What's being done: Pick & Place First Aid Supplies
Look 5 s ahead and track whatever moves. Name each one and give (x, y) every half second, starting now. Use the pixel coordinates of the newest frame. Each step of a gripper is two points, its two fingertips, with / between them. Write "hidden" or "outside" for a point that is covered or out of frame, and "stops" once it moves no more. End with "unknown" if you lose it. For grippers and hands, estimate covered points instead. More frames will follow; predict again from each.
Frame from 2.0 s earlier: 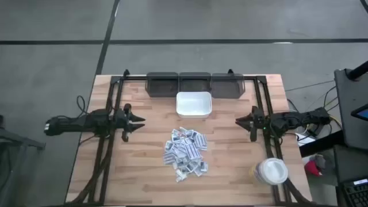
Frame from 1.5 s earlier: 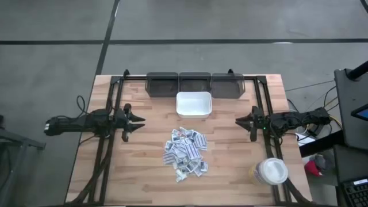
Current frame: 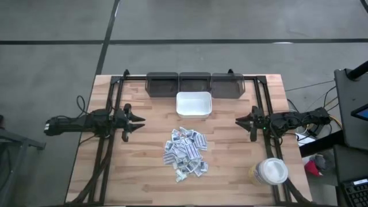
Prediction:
robot's right gripper: (236, 122)/(236, 120) (236, 122)/(236, 120) (236, 121)/(236, 120) (235, 121)/(235, 120) (226, 125)/(226, 124) (210, 134)/(210, 133) (202, 139)/(204, 136) (203, 138)/(207, 134) stops

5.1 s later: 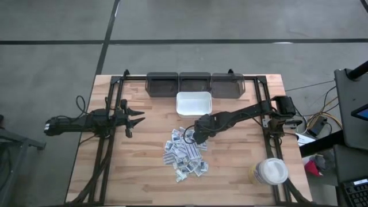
robot's right gripper: (202, 135)/(207, 133) (201, 136)/(206, 133) (201, 137)/(206, 134) (203, 136)/(205, 134) (203, 135)/(203, 135) (198, 133)/(198, 133) (204, 130)/(204, 130) (203, 125)/(203, 125) (185, 106)/(185, 106) (198, 94)/(198, 94) (207, 76)/(207, 76)

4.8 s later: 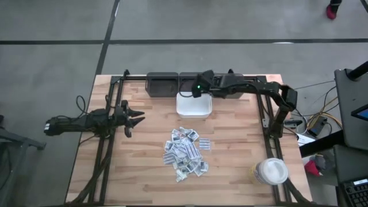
robot's right gripper: (206, 84)/(206, 84) (201, 71)/(201, 71) (199, 78)/(199, 78) (199, 78)/(199, 78) (197, 80)/(198, 80) (195, 79)/(197, 77) (202, 106)/(203, 104) (208, 132)/(209, 128) (208, 141)/(209, 135) (208, 142)/(209, 137) (205, 142)/(206, 137)

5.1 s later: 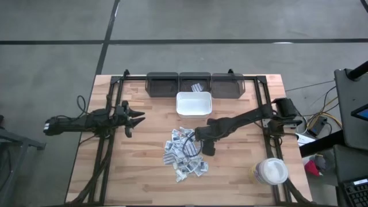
blue-striped white packet: (205, 144) hidden hidden hidden hidden hidden (200, 140) (199, 121) (198, 97) (198, 78) (197, 80)
robot's right gripper: (204, 143)/(205, 137) (205, 143)/(206, 138) (207, 141)/(208, 137) (211, 141)/(212, 137) (213, 140)/(213, 138) (215, 139)/(215, 139) (206, 141)/(206, 141) (196, 101)/(196, 101) (203, 76)/(203, 76) (199, 73)/(199, 73) (196, 77)/(196, 77)

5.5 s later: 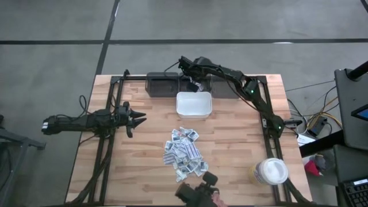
robot's right gripper: (198, 78)/(198, 78) (198, 78)/(198, 78) (200, 78)/(201, 76) (194, 91)/(194, 91) (191, 116)/(191, 116) (195, 139)/(195, 139) (197, 145)/(197, 145) (197, 145)/(197, 145) (194, 144)/(194, 144) (193, 144)/(194, 141) (191, 144)/(193, 141)

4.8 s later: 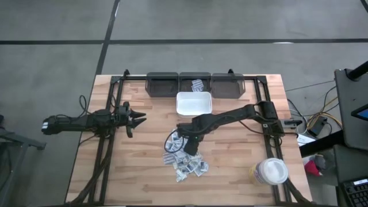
robot's right gripper: (191, 144)/(193, 140) (191, 145)/(193, 141) (192, 146)/(194, 143) (193, 145)/(193, 143) (194, 144)/(195, 144) (197, 142)/(197, 142) (200, 141)/(200, 141) (195, 145)/(196, 143) (195, 155)/(196, 149) (194, 159)/(194, 153) (193, 158)/(193, 152)

